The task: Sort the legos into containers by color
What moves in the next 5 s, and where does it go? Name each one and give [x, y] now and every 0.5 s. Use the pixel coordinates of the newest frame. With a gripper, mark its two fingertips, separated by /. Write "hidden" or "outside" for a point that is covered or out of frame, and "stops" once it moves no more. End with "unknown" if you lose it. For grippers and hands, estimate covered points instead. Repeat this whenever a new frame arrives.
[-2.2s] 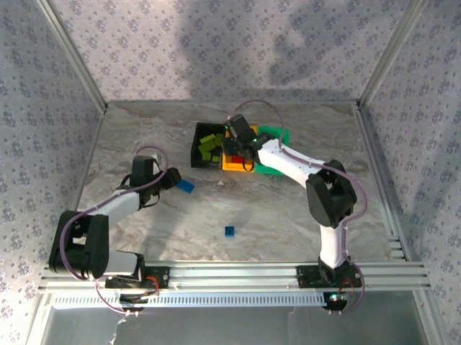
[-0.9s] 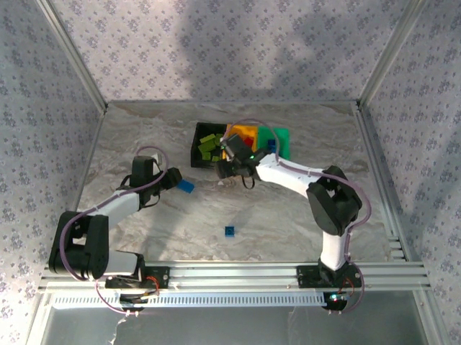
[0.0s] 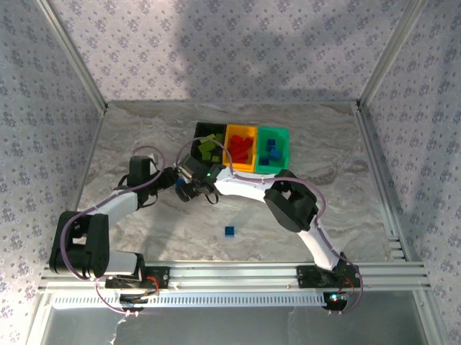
long blue lego brick: [185, 186] [185, 186] [185, 185] [185, 185] [186, 185] [186, 181] [193, 172] [213, 152] hidden hidden hidden
robot's left gripper: [165, 179]/[175, 174] [163, 180]/[173, 174] [162, 180]/[172, 174] [162, 179]/[172, 174] [163, 180]/[173, 175] [164, 181]/[173, 176] [164, 181]/[174, 176] [169, 181]/[179, 175] [175, 184]/[185, 179] [175, 182]/[185, 177] [186, 182]/[196, 179]
robot's right gripper: [183, 192]/[196, 183] [182, 191]/[195, 182] [185, 191]/[193, 185] [185, 191]/[190, 187] [187, 192]/[192, 189] [186, 188]/[192, 184] [191, 182]/[196, 179] [225, 153]/[232, 150] [270, 151]/[277, 151] [258, 156]/[273, 156] [267, 163]/[283, 162]

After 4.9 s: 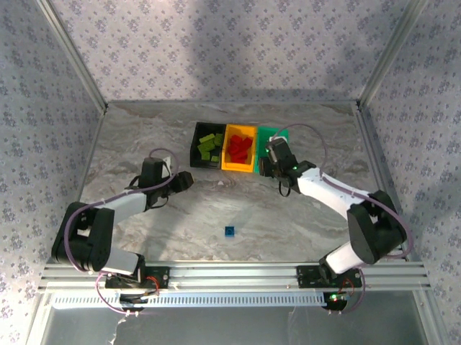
robot's left gripper: [182, 183]/[192, 179] [221, 188]/[232, 190] [225, 210]/[236, 217] [221, 222]/[233, 229] [226, 227]/[238, 233] [231, 227]/[243, 233] [237, 227]/[244, 231] [237, 209]/[243, 212] [257, 156]/[264, 158] [266, 137]/[274, 140] [259, 139]/[271, 145]
robot's right gripper: [264, 163]/[279, 163] [285, 171]/[300, 171] [288, 175]/[303, 176] stops

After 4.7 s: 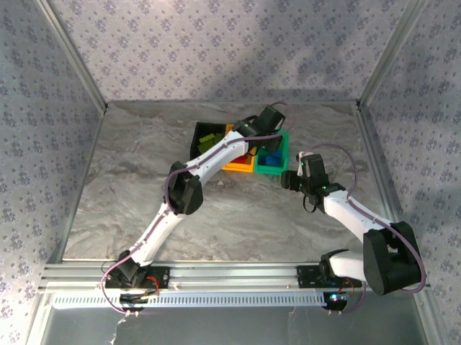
robot's left gripper: [263, 136]/[274, 141] [255, 146]/[266, 151] [232, 152]/[244, 157] [151, 164]/[168, 161] [115, 181]/[139, 169] [110, 186]/[135, 176] [114, 176]/[139, 169] [129, 169]/[154, 167] [134, 166]/[158, 164] stops
robot's right gripper: [285, 176]/[300, 177] [285, 176]/[300, 177] [287, 176]/[302, 177] [309, 162]/[330, 167] [325, 158]/[349, 167] [325, 164]/[351, 172] [322, 167]/[347, 173] [304, 167]/[328, 167] stops

